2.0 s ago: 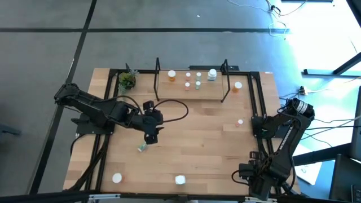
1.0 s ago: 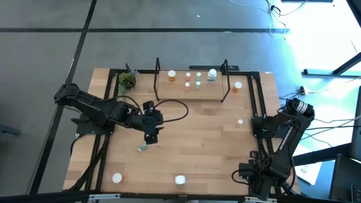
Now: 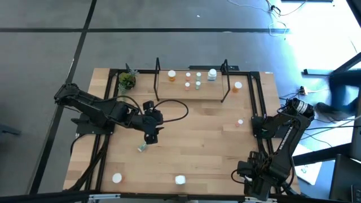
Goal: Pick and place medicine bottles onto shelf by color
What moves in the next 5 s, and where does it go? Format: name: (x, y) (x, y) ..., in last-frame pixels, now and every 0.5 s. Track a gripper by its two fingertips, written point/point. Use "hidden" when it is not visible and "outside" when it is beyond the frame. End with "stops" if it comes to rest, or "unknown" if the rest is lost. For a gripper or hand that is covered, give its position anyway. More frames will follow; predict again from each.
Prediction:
white medicine bottle: (246, 177) (246, 177) (246, 177) (246, 177) (245, 176) hidden hidden hidden (206, 94) hidden hidden
robot's left gripper: (163, 119)/(164, 127) (163, 119)/(164, 127) (163, 119)/(164, 127) (163, 119)/(164, 127) (163, 119)/(164, 127) (163, 119)/(164, 127) (165, 119)/(166, 127) (164, 116)/(166, 124) (164, 110)/(166, 118) (162, 104)/(164, 112) (162, 104)/(164, 111)
robot's right gripper: (245, 181)/(247, 168) (247, 181)/(250, 168) (247, 180)/(250, 167) (247, 180)/(250, 168) (247, 178)/(249, 171) (242, 175)/(244, 168) (229, 163)/(229, 155) (213, 125)/(212, 117) (210, 94)/(210, 87) (210, 88)/(211, 82) (212, 87)/(212, 81)

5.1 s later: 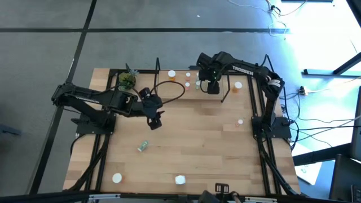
robot's left gripper: (162, 104)/(164, 111) (162, 104)/(164, 111) (162, 104)/(164, 111) (162, 104)/(164, 111) (162, 104)/(164, 111) (161, 104)/(164, 111) (160, 104)/(162, 111) (160, 104)/(162, 111) (160, 104)/(162, 111) (159, 104)/(162, 111) (151, 111)/(154, 117)
robot's right gripper: (212, 87)/(212, 81) (212, 88)/(213, 82) (211, 87)/(211, 80) (211, 86)/(212, 79) (211, 85)/(212, 77) (209, 83)/(210, 75) (207, 93)/(207, 85) (209, 96)/(210, 88) (211, 92)/(212, 84) (212, 94)/(213, 86) (208, 104)/(209, 94)

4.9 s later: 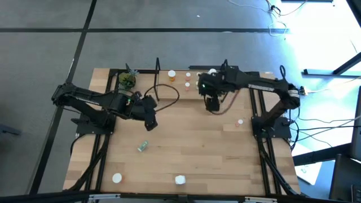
robot's left gripper: (152, 107)/(156, 114) (144, 126)/(148, 132) (137, 136)/(142, 141) (138, 141)/(142, 146) (137, 145)/(141, 150) stops
robot's right gripper: (208, 100)/(210, 91) (208, 119)/(207, 108) (207, 130)/(204, 120) (205, 134)/(202, 123) stops

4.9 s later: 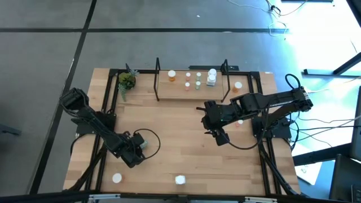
green bottle with white cap: (142, 146) hidden hidden hidden (132, 140) (134, 141) stops
robot's left gripper: (139, 146)/(141, 149) (139, 147)/(141, 150) (132, 143)/(132, 146) (126, 139)/(127, 142) (127, 140)/(128, 143) (132, 142)/(133, 145) (131, 143)/(132, 146) (127, 142)/(128, 146) (127, 144)/(128, 147) stops
robot's right gripper: (205, 133)/(202, 123) (205, 133)/(202, 123) (205, 133)/(202, 123) (205, 133)/(202, 123) (205, 133)/(202, 123) (205, 133)/(202, 123) (205, 133)/(202, 123) (205, 133)/(202, 123) (204, 133)/(200, 123) (201, 120)/(200, 109) (203, 132)/(200, 121)

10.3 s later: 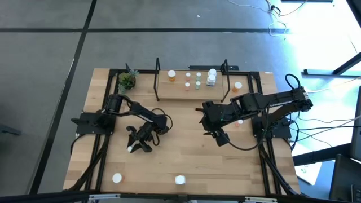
green bottle with white cap: (133, 147) (133, 146) (133, 146) (133, 145) (133, 146) (134, 145) (136, 142) (138, 140) (140, 140) (141, 140) (142, 138)
robot's left gripper: (128, 149)/(130, 153) (129, 150)/(132, 153) (129, 148)/(132, 152) (128, 148)/(131, 152) (129, 148)/(131, 152) (129, 147)/(132, 151) (135, 142)/(137, 146) (134, 141)/(136, 145) (135, 141)/(137, 145) (137, 141)/(139, 145) (139, 138)/(141, 143)

